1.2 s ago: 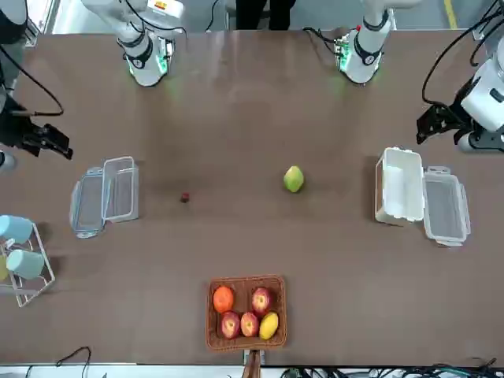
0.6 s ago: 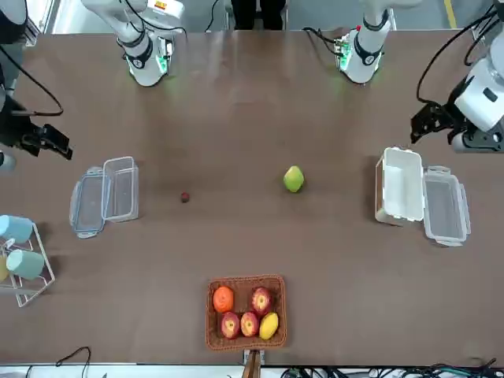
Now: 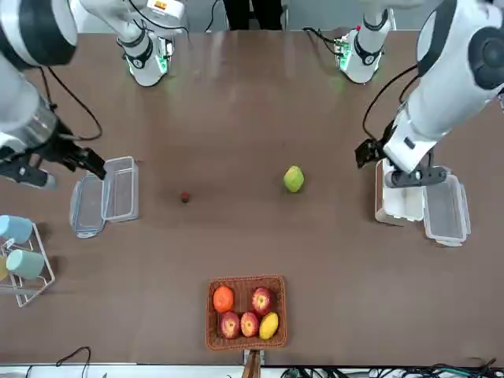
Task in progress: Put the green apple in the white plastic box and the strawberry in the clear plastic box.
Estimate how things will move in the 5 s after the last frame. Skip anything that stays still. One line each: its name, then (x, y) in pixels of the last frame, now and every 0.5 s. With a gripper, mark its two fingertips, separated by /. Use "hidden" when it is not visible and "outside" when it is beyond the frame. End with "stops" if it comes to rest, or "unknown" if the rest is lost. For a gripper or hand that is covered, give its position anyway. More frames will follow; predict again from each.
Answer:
green apple: (294, 179) (294, 179) (294, 179) (294, 179) hidden hidden (322, 179) (367, 174) (380, 176) (393, 178) (402, 183)
small red strawberry: (185, 197) (185, 197) (185, 197) (185, 197) (185, 197) (185, 197) (185, 197) (182, 196) (168, 194) (153, 192) (137, 190)
left gripper: (102, 179)/(105, 171) (148, 201)/(151, 193) (177, 204)/(183, 198) (185, 201)/(195, 192) (185, 200)/(198, 188) (185, 200)/(197, 190) (184, 201)/(196, 193) (181, 201)/(191, 194) (166, 199)/(176, 192) (151, 198)/(160, 190) (134, 196)/(143, 188)
right gripper: (359, 166)/(388, 173) (318, 180)/(340, 191) (290, 181)/(308, 192) (283, 184)/(302, 192) (281, 188)/(302, 193) (284, 192)/(306, 194) (312, 192)/(334, 192) (358, 189)/(380, 184) (372, 191)/(393, 185) (386, 193)/(406, 185) (399, 194)/(418, 187)

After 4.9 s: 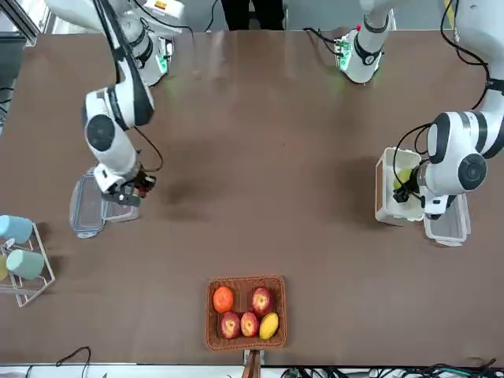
green apple: (404, 180) (396, 191) stops
small red strawberry: (142, 191) (119, 190) (114, 195) (114, 196) (126, 198) (121, 210) stops
left gripper: (139, 196)/(148, 188) (116, 195)/(124, 187) (112, 200)/(119, 192) (112, 201)/(119, 193) (109, 199)/(121, 192) (106, 198)/(121, 190) (99, 198)/(121, 187) (93, 198)/(121, 183) (72, 185)/(106, 172) (56, 169)/(89, 161) (53, 163)/(86, 158)
right gripper: (398, 195)/(416, 186) (406, 193)/(424, 192) (421, 176)/(447, 174) (420, 154)/(454, 150) (433, 129)/(471, 129) stops

